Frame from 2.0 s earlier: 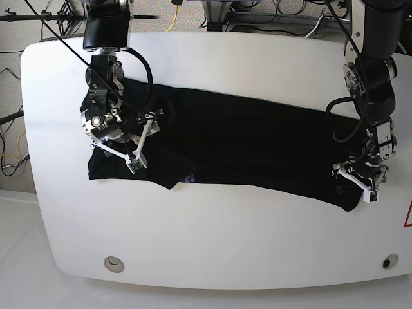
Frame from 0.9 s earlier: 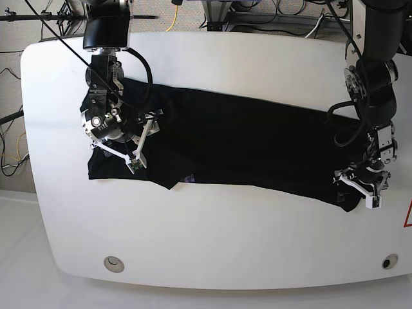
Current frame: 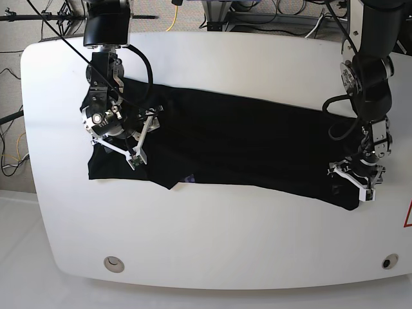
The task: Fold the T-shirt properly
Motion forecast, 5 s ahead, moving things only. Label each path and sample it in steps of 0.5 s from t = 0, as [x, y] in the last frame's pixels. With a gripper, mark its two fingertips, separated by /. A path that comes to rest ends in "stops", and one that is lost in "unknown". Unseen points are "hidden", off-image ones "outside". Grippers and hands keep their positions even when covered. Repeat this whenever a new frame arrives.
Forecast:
robot's left gripper: [358, 196]/[335, 196] [352, 194]/[343, 194] [351, 194]/[345, 194] [354, 194]/[349, 195] [357, 200]/[352, 200] [359, 199]/[353, 199] [358, 198]/[354, 198] [352, 192]/[351, 192] [358, 201]/[357, 201] [351, 195]/[349, 195] [354, 197]/[352, 196]
robot's right gripper: [151, 130]/[128, 139] [155, 130]/[132, 139] [156, 130]/[133, 139] [156, 130]/[133, 139] [156, 130]/[133, 139] [157, 130]/[134, 139] [159, 130]/[136, 139] [160, 130]/[137, 139] [160, 129]/[137, 139] [163, 126]/[140, 135] [164, 126]/[141, 135]

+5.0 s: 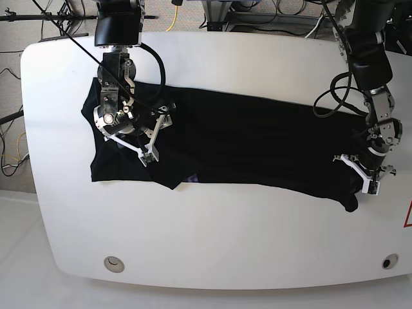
black T-shirt: [228, 142] [229, 142] [229, 141] [231, 138] [237, 136] [240, 134] [243, 133] stops
robot's left gripper: [354, 197]/[352, 196] [359, 191]/[357, 190] [359, 186]/[357, 186] [363, 178]/[361, 177] [375, 167]/[373, 166] [372, 159]/[371, 158] [382, 156]/[368, 154] [399, 170]/[374, 167] [408, 187]/[382, 184] [409, 182]/[384, 180] [411, 181]/[386, 180]
robot's right gripper: [164, 126]/[141, 135] [164, 126]/[142, 135] [164, 126]/[142, 135] [164, 126]/[142, 135] [164, 126]/[142, 135] [164, 126]/[142, 135] [164, 126]/[142, 135] [164, 126]/[142, 135] [164, 126]/[141, 135] [172, 133]/[149, 142] [174, 135]/[151, 144]

